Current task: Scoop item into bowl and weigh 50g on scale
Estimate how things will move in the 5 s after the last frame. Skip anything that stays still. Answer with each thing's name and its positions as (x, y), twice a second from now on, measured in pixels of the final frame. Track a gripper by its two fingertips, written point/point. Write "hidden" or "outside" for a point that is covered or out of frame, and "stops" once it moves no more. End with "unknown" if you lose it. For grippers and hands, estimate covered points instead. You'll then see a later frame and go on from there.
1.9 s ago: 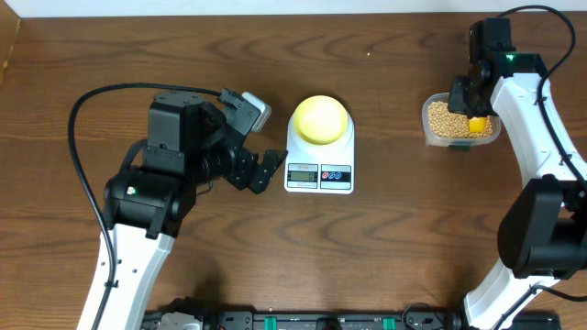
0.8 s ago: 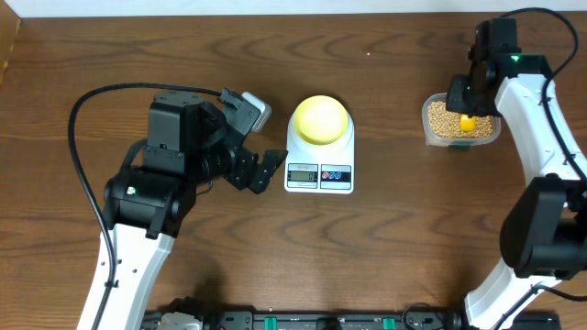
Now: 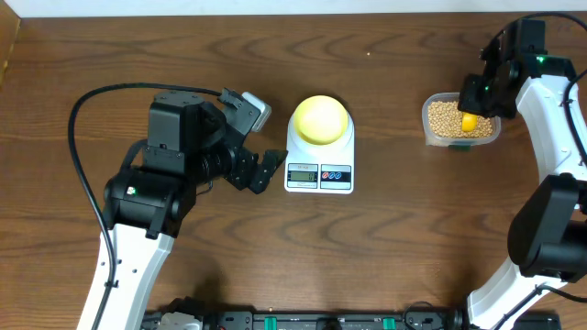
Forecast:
yellow measuring scoop: (470, 118) (470, 118) (469, 117) (469, 116) (472, 115) (470, 114) (466, 114) (468, 110) (470, 106) (466, 101) (448, 97)
robot's right gripper: (467, 105)/(467, 105) (468, 105)/(468, 105) (471, 106)/(471, 106) (470, 106)/(470, 106) (482, 106)/(482, 106) (488, 102)/(488, 102) (481, 109)/(481, 109) (491, 105)/(491, 105) (496, 102)/(496, 102) (493, 98)/(493, 98) (474, 93)/(474, 93)

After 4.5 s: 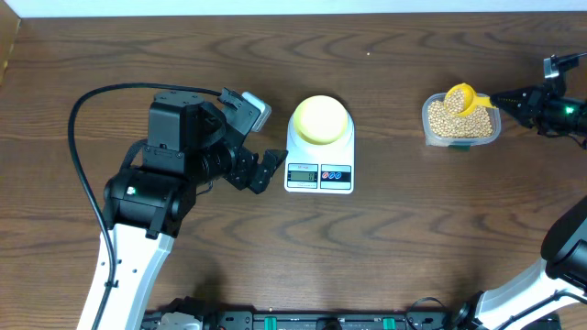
yellow measuring scoop: (466, 101) (448, 97) (405, 88) (360, 88) (346, 90) (334, 92) stops
robot's right gripper: (493, 98)/(493, 98) (474, 93)/(474, 93) (431, 82)/(431, 82) (382, 80)/(382, 80) (360, 82)/(360, 82) (355, 84)/(355, 84) stops

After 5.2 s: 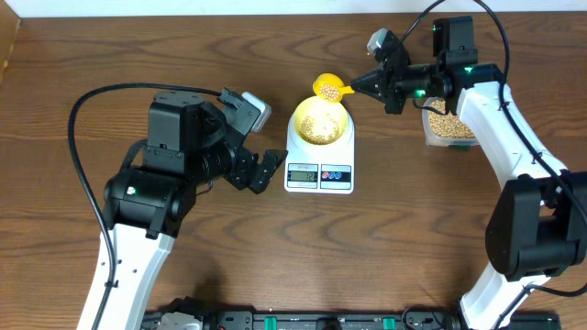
yellow measuring scoop: (332, 88) (332, 86) (320, 90) (331, 62) (398, 44) hidden hidden hidden hidden hidden (460, 118)
robot's right gripper: (353, 85)/(353, 85) (353, 85)/(353, 85) (342, 90)/(342, 90) (351, 62)/(351, 62) (407, 40)/(407, 40) (452, 70)/(452, 70) (458, 84)/(458, 84) (463, 99)/(463, 99) (464, 112)/(464, 112) (448, 115)/(448, 115) (455, 114)/(455, 114)

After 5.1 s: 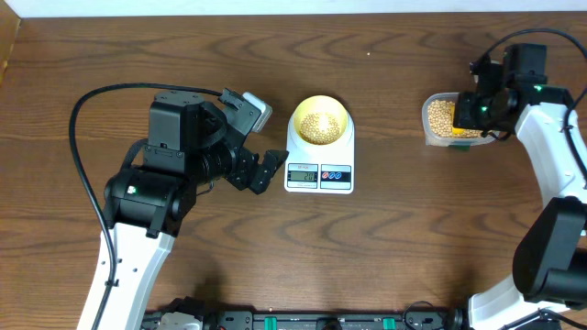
yellow measuring scoop: (460, 118) (464, 118) (463, 117) (461, 117) (463, 116) (469, 114) (472, 110) (469, 104) (465, 98) (455, 95) (431, 93)
robot's right gripper: (457, 114)/(457, 114) (469, 115)/(469, 115) (471, 112)/(471, 112) (470, 113)/(470, 113) (468, 112)/(468, 112) (488, 112)/(488, 112) (495, 106)/(495, 106) (495, 103)/(495, 103) (491, 98)/(491, 98) (489, 96)/(489, 96) (457, 92)/(457, 92)

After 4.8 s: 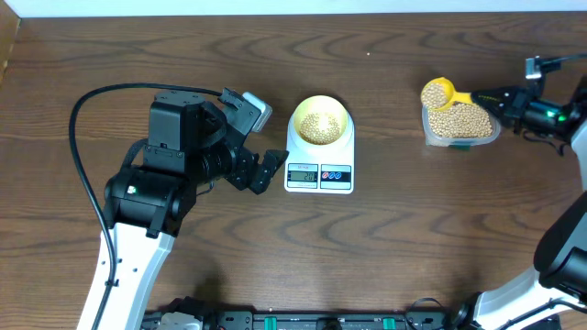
yellow measuring scoop: (444, 94) (405, 91) (371, 92) (347, 94) (338, 96) (331, 97) stops
robot's right gripper: (471, 94)/(471, 94) (433, 87)/(433, 87) (399, 83)/(399, 83) (367, 88)/(367, 88) (353, 91)/(353, 91) stops

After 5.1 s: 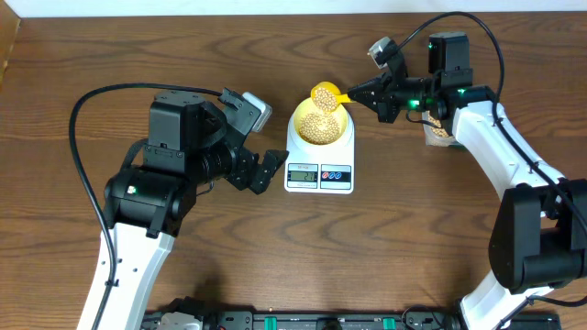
yellow measuring scoop: (330, 96) (330, 96) (330, 96) (330, 96) (330, 95) (330, 95) (330, 94) (330, 91) (326, 92) (332, 86) (385, 47)
robot's right gripper: (350, 93)/(350, 93) (350, 93)/(350, 93) (350, 93)/(350, 93) (350, 93)/(350, 93) (350, 93)/(350, 93) (350, 93)/(350, 93) (350, 93)/(350, 93) (350, 93)/(350, 93) (341, 97)/(341, 97) (342, 95)/(342, 95) (390, 50)/(390, 50)

